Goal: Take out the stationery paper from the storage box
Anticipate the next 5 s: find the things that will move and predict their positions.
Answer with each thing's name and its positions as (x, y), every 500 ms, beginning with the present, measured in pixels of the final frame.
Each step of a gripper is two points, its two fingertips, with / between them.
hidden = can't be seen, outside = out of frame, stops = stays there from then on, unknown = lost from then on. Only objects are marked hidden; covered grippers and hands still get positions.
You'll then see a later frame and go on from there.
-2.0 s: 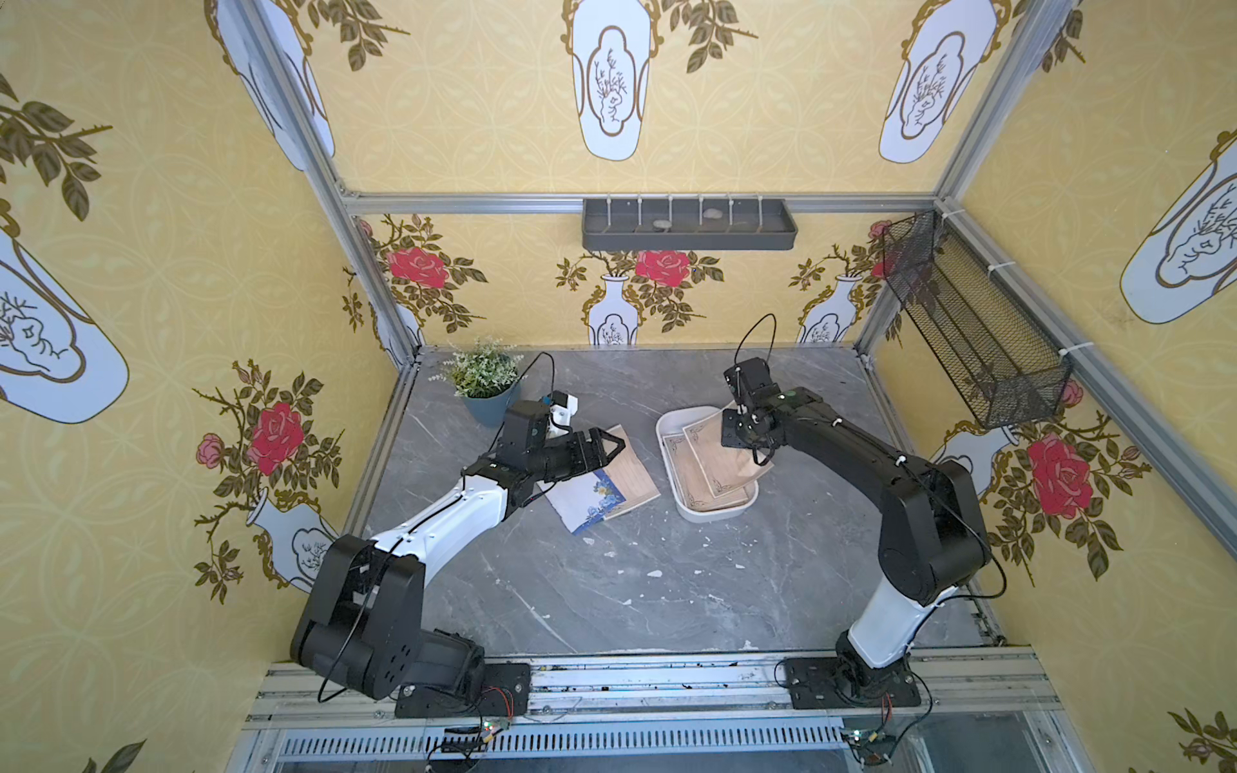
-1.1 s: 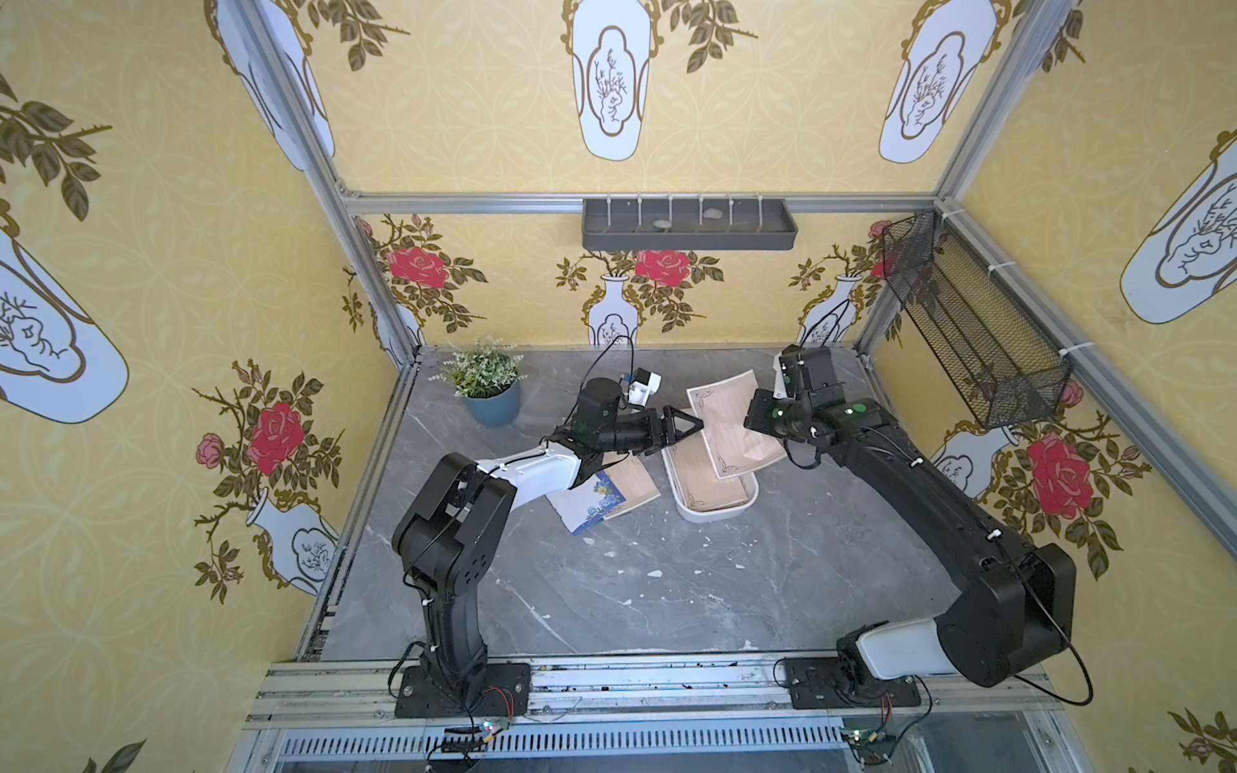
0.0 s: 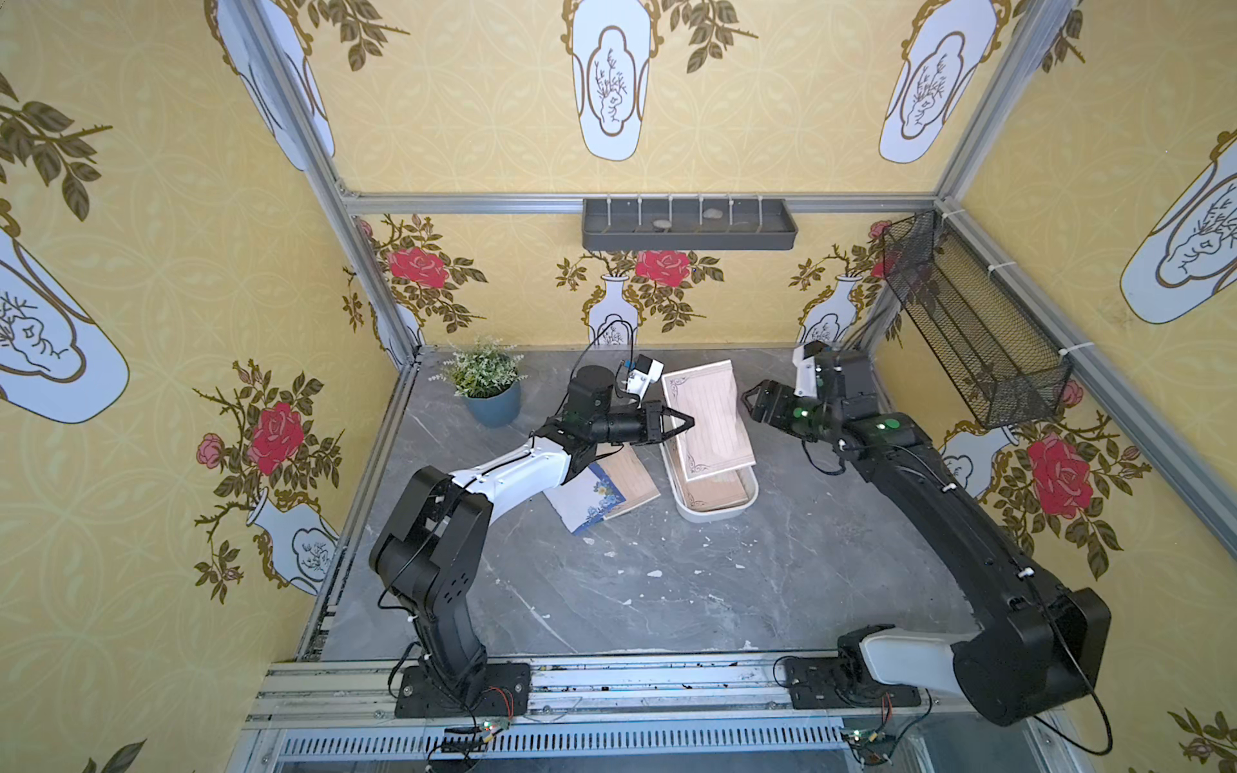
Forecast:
pink stationery sheet: (707, 419) (715, 427) (713, 427) (707, 431) (691, 434) (635, 432) (608, 442) (605, 458) (602, 466) stops
robot's left gripper: (694, 423)/(694, 423) (697, 428)/(697, 428) (697, 429)/(697, 429) (693, 431)/(694, 431) (682, 435)/(682, 435) (616, 434)/(616, 434) (596, 443)/(597, 443) (584, 460)/(599, 452) (545, 468)/(577, 456) (517, 474)/(556, 461) (518, 478)/(556, 465)
robot's right gripper: (744, 397)/(776, 410) (740, 409)/(741, 411) (732, 413)/(732, 413) (714, 427)/(714, 427) (713, 433)/(713, 433) (705, 433)/(715, 436) (700, 434)/(716, 439) (697, 440)/(718, 447) (693, 450)/(723, 452) (701, 457)/(736, 459) (715, 462)/(726, 463)

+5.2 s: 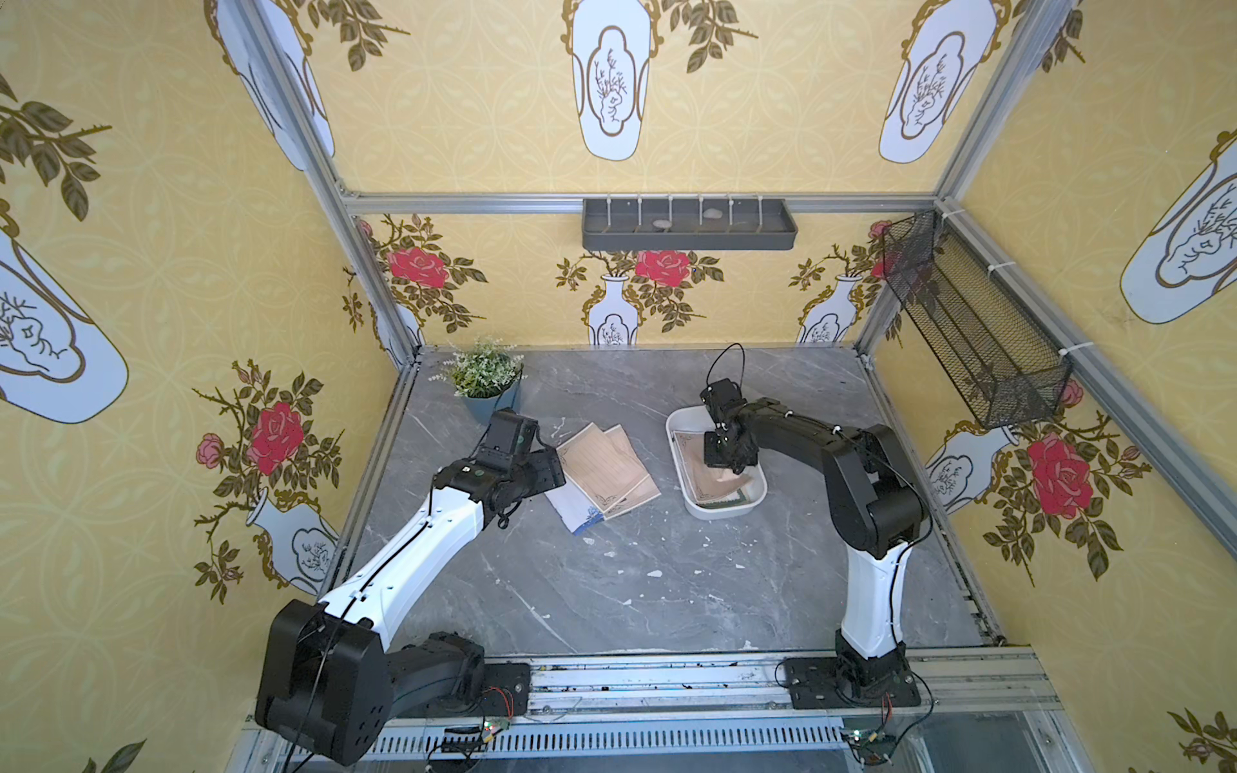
pink stationery sheet: (717, 466) (722, 453) (725, 442) (725, 434) (721, 428) (719, 439) (717, 434) (720, 430) (719, 429) (700, 428) (653, 429)
robot's left gripper: (521, 479)/(559, 466) (557, 466)/(590, 454) (615, 447)/(638, 435) (669, 444)/(689, 434) (693, 445)/(707, 438) (702, 443)/(702, 443) (694, 437)/(695, 437) (700, 430)/(700, 430) (698, 431)/(698, 431) (686, 432)/(687, 432) (628, 437)/(628, 436)
robot's right gripper: (720, 461)/(724, 462) (729, 448)/(730, 448) (738, 439)/(739, 439) (738, 429)/(739, 430) (733, 427)/(734, 427) (721, 425)/(748, 429) (764, 411)/(792, 424) (735, 426)/(735, 427) (736, 422)/(736, 423) (726, 425)/(726, 425) (723, 426)/(729, 428)

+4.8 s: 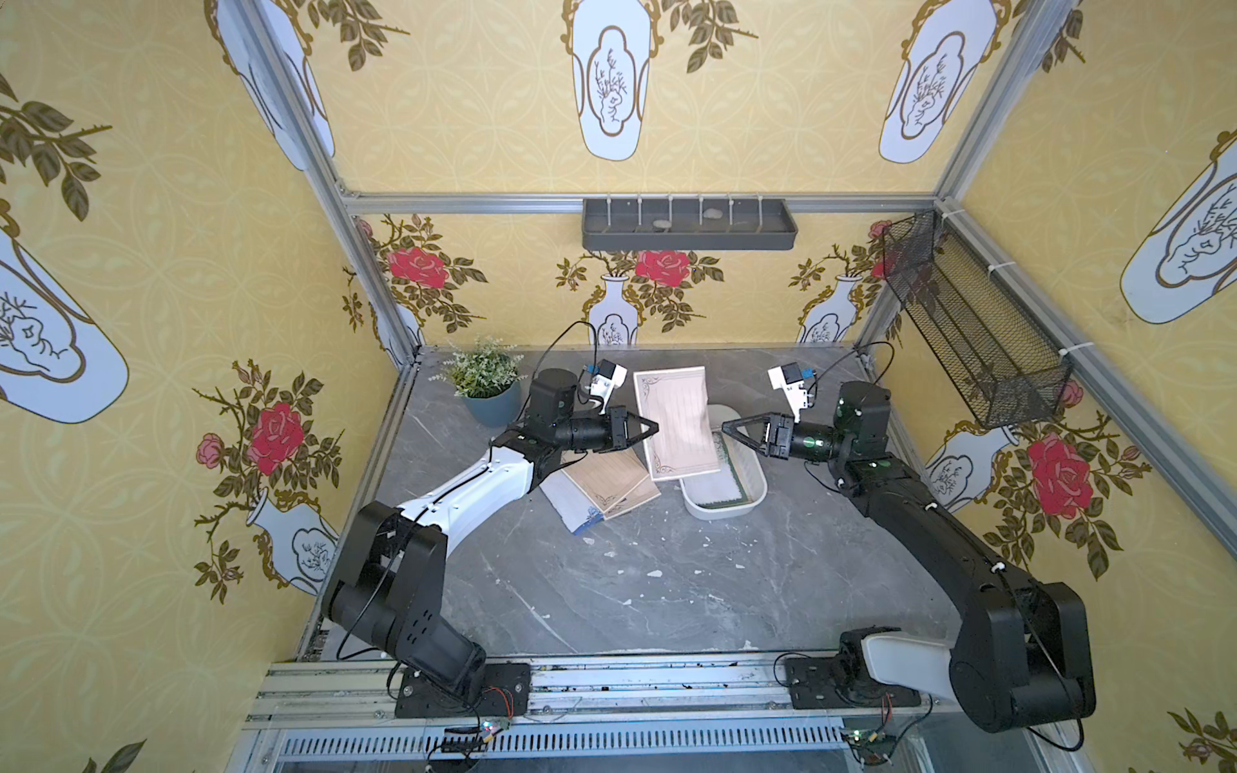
pink stationery sheet: (677, 423) (620, 438) (615, 450) stops
green-bordered white sheet: (711, 470) (711, 470) (711, 470) (712, 470) (713, 470) (715, 470) (717, 469) (718, 466) (724, 444) (712, 430) (703, 422)
robot's left gripper: (656, 428)/(657, 428) (612, 441)/(612, 441) (608, 451)/(609, 451) (580, 459)/(598, 452) (553, 455)/(562, 452) (536, 467)/(536, 466) (539, 467)/(539, 467) (551, 466)/(551, 465) (597, 445)/(605, 442) (651, 428)/(664, 424) (677, 427)/(688, 424)
robot's right gripper: (724, 426)/(729, 427) (720, 425)/(727, 429) (715, 425)/(729, 431) (698, 445)/(725, 449) (706, 452)/(736, 454) (706, 455)/(733, 456) (712, 456)/(726, 456) (723, 446)/(730, 446) (734, 419)/(741, 420) (725, 404)/(732, 405) (716, 404)/(723, 405)

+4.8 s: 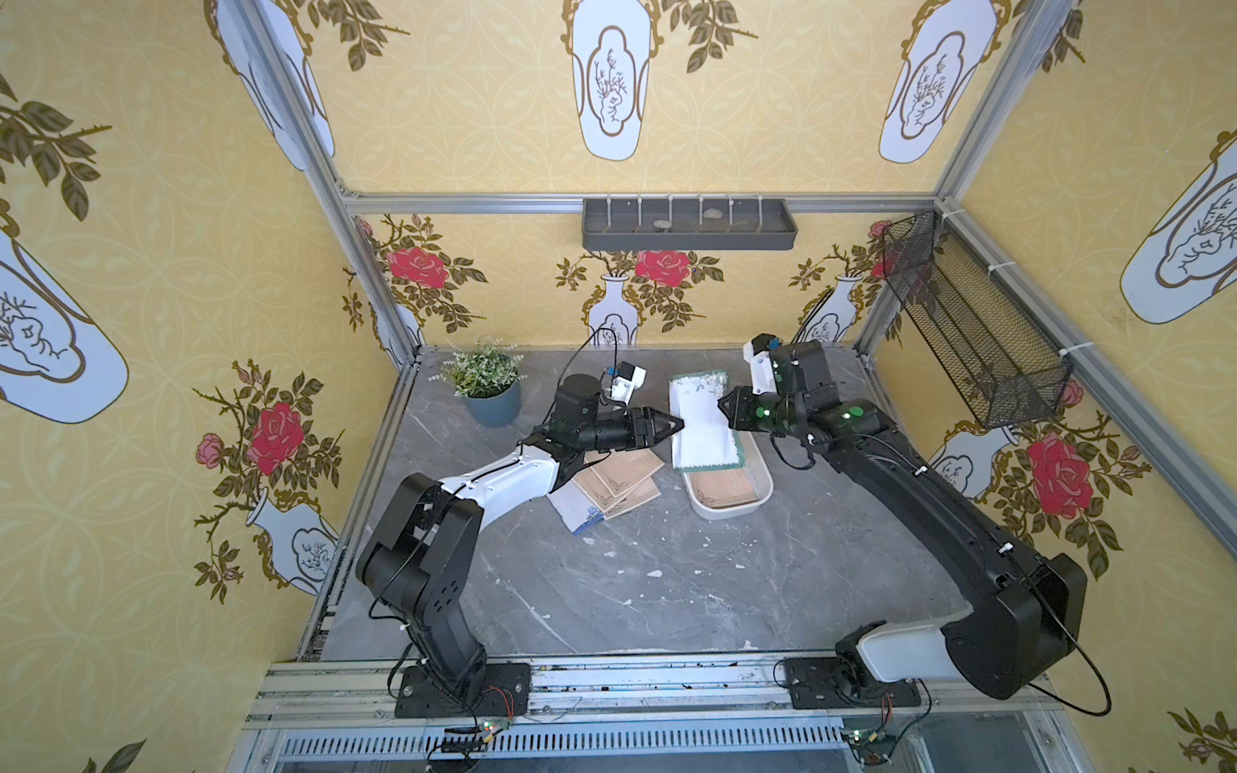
green-bordered white sheet: (705, 421) (699, 423) (694, 426) (702, 433) (705, 430) (707, 432) (701, 435) (666, 437) (595, 456) (574, 491) (559, 506)
robot's left gripper: (670, 427)/(682, 424) (685, 427)/(687, 426) (683, 426)/(684, 426) (690, 433)/(691, 433) (691, 432)/(692, 432) (692, 433)/(692, 434) (688, 438)/(688, 438) (654, 434)/(655, 434) (590, 458)/(590, 457) (563, 490)/(565, 489) (521, 498)/(550, 488)
robot's right gripper: (719, 403)/(726, 404) (715, 405)/(721, 406) (718, 404)/(749, 408) (740, 411)/(744, 410) (727, 418)/(727, 419) (717, 419)/(717, 419) (719, 416)/(719, 416) (719, 416)/(722, 419) (714, 417)/(724, 422) (699, 431)/(722, 437) (704, 463)/(737, 462)

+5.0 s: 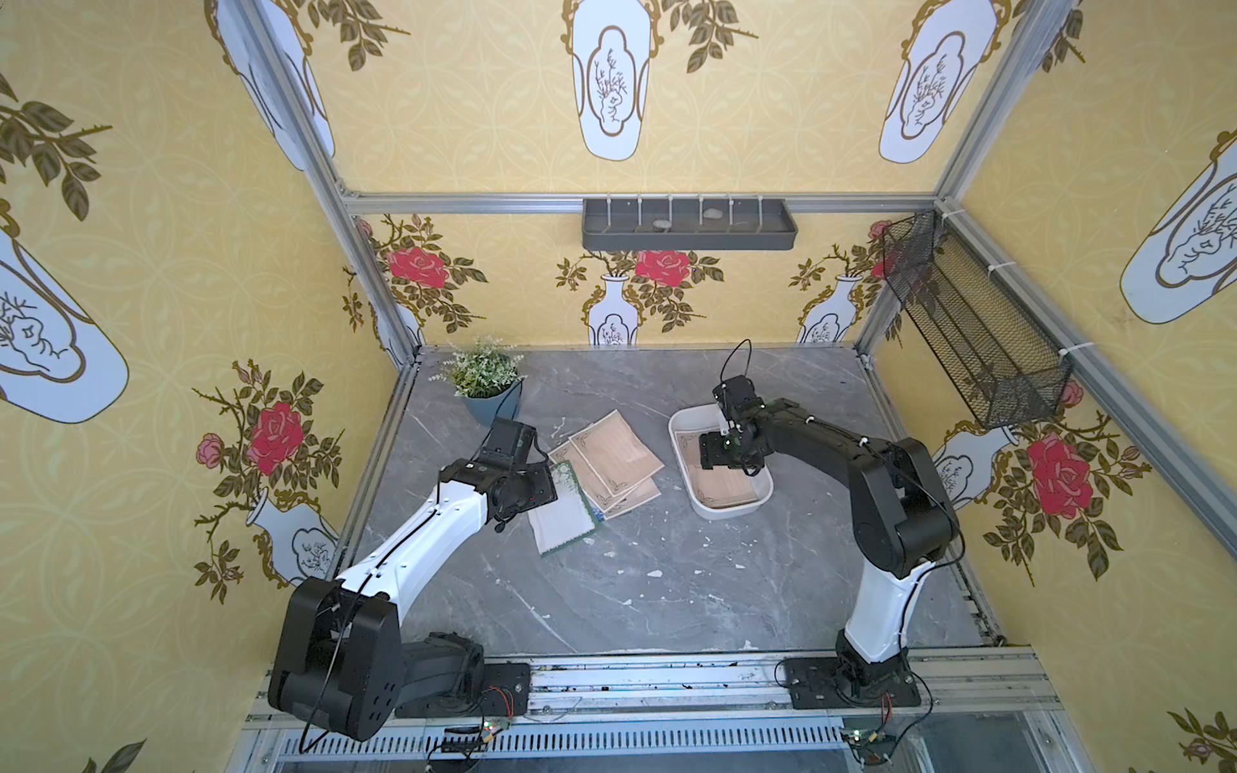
pink stationery sheet: (719, 470) (719, 464) (721, 462) (723, 460) (725, 458) (727, 457) (731, 453) (732, 455) (729, 451) (736, 439) (745, 412)
robot's left gripper: (522, 498)/(552, 488) (503, 495)/(538, 483) (503, 499)/(538, 487) (505, 501)/(540, 488) (506, 503)/(541, 490) (522, 492)/(555, 480) (585, 456)/(611, 444) (645, 440)/(666, 430) (652, 444)/(674, 433) (656, 444)/(677, 434) (677, 430)/(689, 422)
robot's right gripper: (703, 461)/(737, 461) (710, 466)/(735, 465) (712, 460)/(729, 460) (712, 459)/(745, 458) (714, 456)/(738, 456) (726, 457)/(736, 458) (738, 446)/(745, 447) (742, 443)/(752, 445) (743, 444)/(745, 445) (749, 431)/(749, 431) (766, 403)/(766, 403)

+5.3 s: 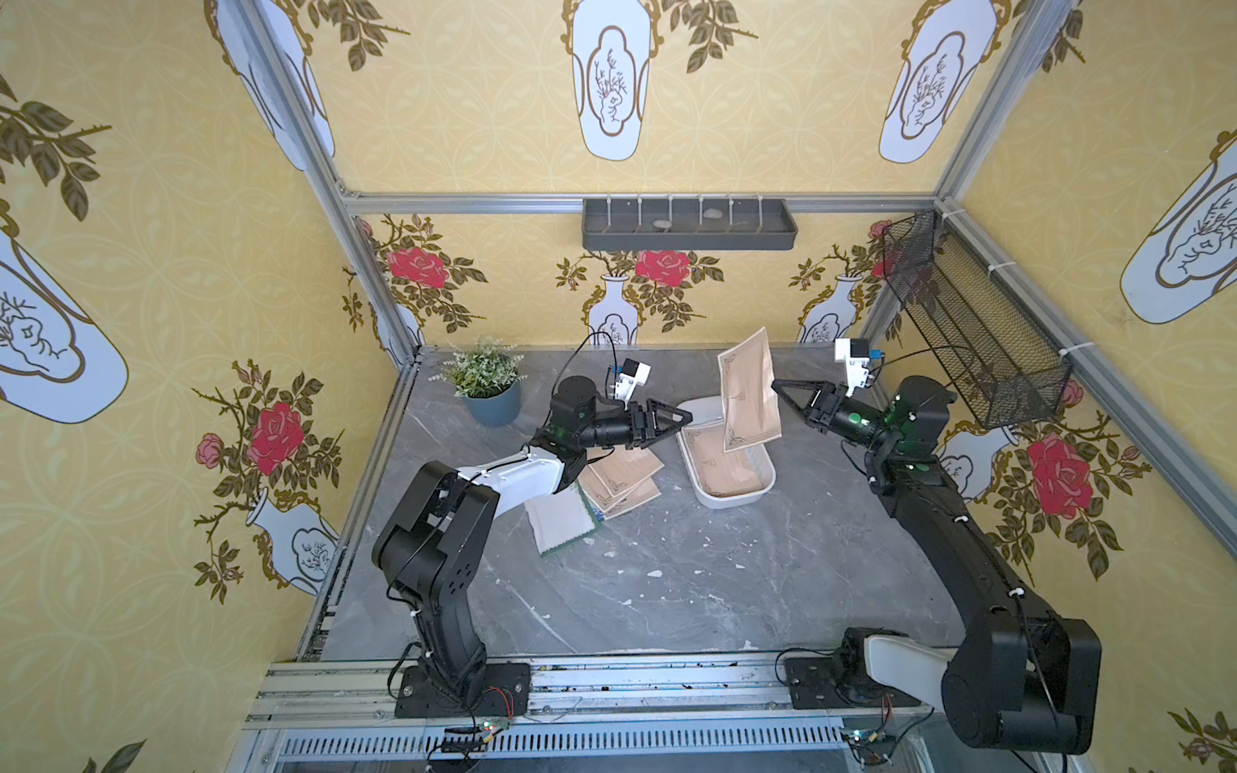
pink stationery sheet: (748, 388) (742, 383) (732, 388) (719, 394) (675, 409) (619, 438) (587, 461) (580, 472) (581, 472) (583, 464) (597, 450)
robot's left gripper: (681, 426)/(691, 418) (703, 411)/(709, 403) (718, 405)/(720, 401) (711, 405)/(711, 405) (659, 414)/(660, 414) (603, 451)/(603, 451) (571, 474)/(571, 474) (569, 482)/(569, 482) (569, 484)/(569, 484) (569, 480)/(569, 480) (584, 459)/(584, 459)
robot's right gripper: (774, 383)/(774, 383) (770, 376)/(770, 376) (763, 379)/(763, 379) (760, 388)/(760, 393) (758, 394)/(763, 403) (754, 396)/(760, 406) (744, 404)/(752, 415) (733, 404)/(742, 414) (726, 409)/(736, 420) (717, 410)/(729, 420) (682, 421)/(684, 428)

